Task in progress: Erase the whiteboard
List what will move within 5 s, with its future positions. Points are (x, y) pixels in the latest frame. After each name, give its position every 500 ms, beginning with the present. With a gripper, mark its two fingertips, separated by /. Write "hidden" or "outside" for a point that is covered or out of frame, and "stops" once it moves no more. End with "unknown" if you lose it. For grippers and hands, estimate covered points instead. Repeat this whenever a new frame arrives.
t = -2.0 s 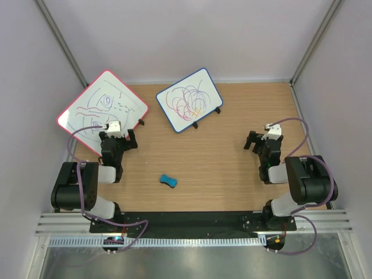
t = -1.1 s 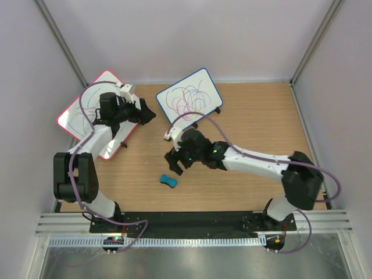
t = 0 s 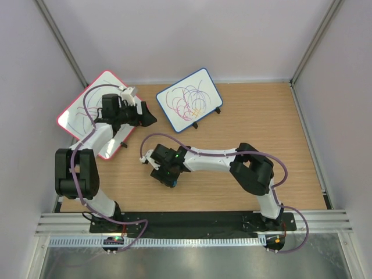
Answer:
blue bone-shaped eraser: (169, 181) (169, 181) (171, 177) (187, 146) (195, 110) (196, 87) (183, 93) (175, 97) (197, 86) (171, 94) (191, 85)
robot's left gripper: (143, 118)/(156, 119) (144, 118)/(156, 119) (142, 118)/(156, 119) (147, 105)/(158, 104) (155, 100)/(162, 99) (160, 100)/(163, 100) stops
robot's right gripper: (167, 185)/(172, 176) (166, 183)/(171, 174) (168, 178)/(168, 177) (188, 144)/(189, 143) (203, 92)/(203, 91) (197, 85)/(197, 85) (184, 92)/(185, 91) (170, 95)/(171, 95) (199, 87)/(200, 87) (165, 96)/(166, 96) (196, 85)/(197, 84)

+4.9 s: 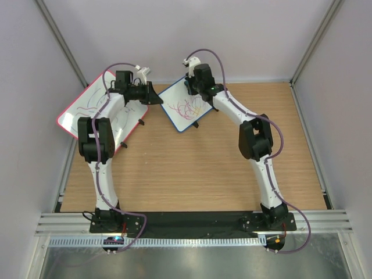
blue bone-shaped eraser: (189, 86) (199, 81) (202, 78) (207, 94) (200, 94) (196, 90) (214, 93) (192, 93) (210, 90) (190, 95) (174, 101)
robot's right gripper: (190, 87)/(191, 87) (201, 82)/(202, 82) (202, 78)/(203, 78) (208, 99)/(209, 99) (199, 94)/(200, 93) (198, 90)/(198, 90) (213, 93)/(214, 93) (191, 93)/(191, 93) (210, 90)/(211, 90) (190, 100)/(190, 100) (176, 100)/(177, 100)

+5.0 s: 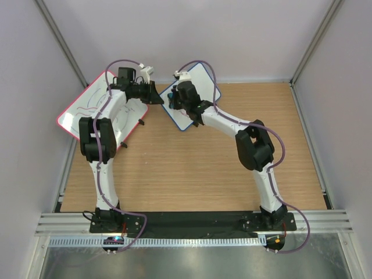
blue bone-shaped eraser: (171, 101) (202, 102) (188, 105) (184, 105) (197, 108) (194, 108) (177, 107) (172, 111) (185, 113) (197, 111) (191, 112)
robot's right gripper: (174, 100)/(175, 100) (209, 101)/(210, 101) (189, 105)/(190, 105) (179, 104)/(180, 104) (205, 109)/(205, 109) (192, 109)/(193, 109) (169, 107)/(170, 106) (169, 109)/(169, 108) (186, 113)/(186, 113) (199, 109)/(199, 109) (192, 110)/(192, 110)

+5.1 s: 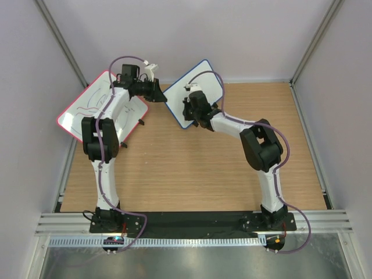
blue bone-shaped eraser: (187, 112) (192, 114) (204, 116) (205, 116) (206, 115) (216, 123) (218, 135) (217, 142) (216, 137) (214, 131) hidden
robot's right gripper: (185, 113)/(185, 113) (188, 115)/(191, 114) (205, 114)/(213, 117) (204, 114)/(208, 116) (206, 114)/(206, 114) (216, 119)/(216, 119) (211, 140)/(217, 137) (211, 140)/(224, 136) (215, 142)/(219, 141) (214, 130)/(215, 129) (198, 111)/(199, 110)

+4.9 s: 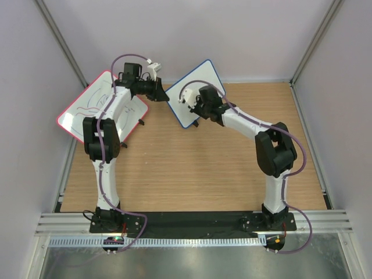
blue bone-shaped eraser: hidden hidden hidden hidden hidden hidden (257, 124) (256, 130) (258, 131) (261, 131) (263, 131)
robot's left gripper: (168, 98)/(170, 99) (168, 98)/(170, 99) (169, 98)/(170, 98) (168, 98)/(170, 98) (169, 98)/(170, 99) (169, 98)/(170, 99) (170, 97)/(171, 98) (170, 97)/(173, 98) (169, 101)/(179, 104) (155, 99)/(169, 106) (122, 150)/(138, 162)
robot's right gripper: (200, 110)/(201, 109) (202, 114)/(202, 112) (200, 113)/(200, 112) (196, 115)/(196, 113) (207, 108)/(208, 106) (217, 105)/(219, 104) (254, 119)/(256, 119) (256, 128)/(258, 128) (258, 129)/(261, 129) (256, 132)/(271, 133) (263, 124)/(283, 130)

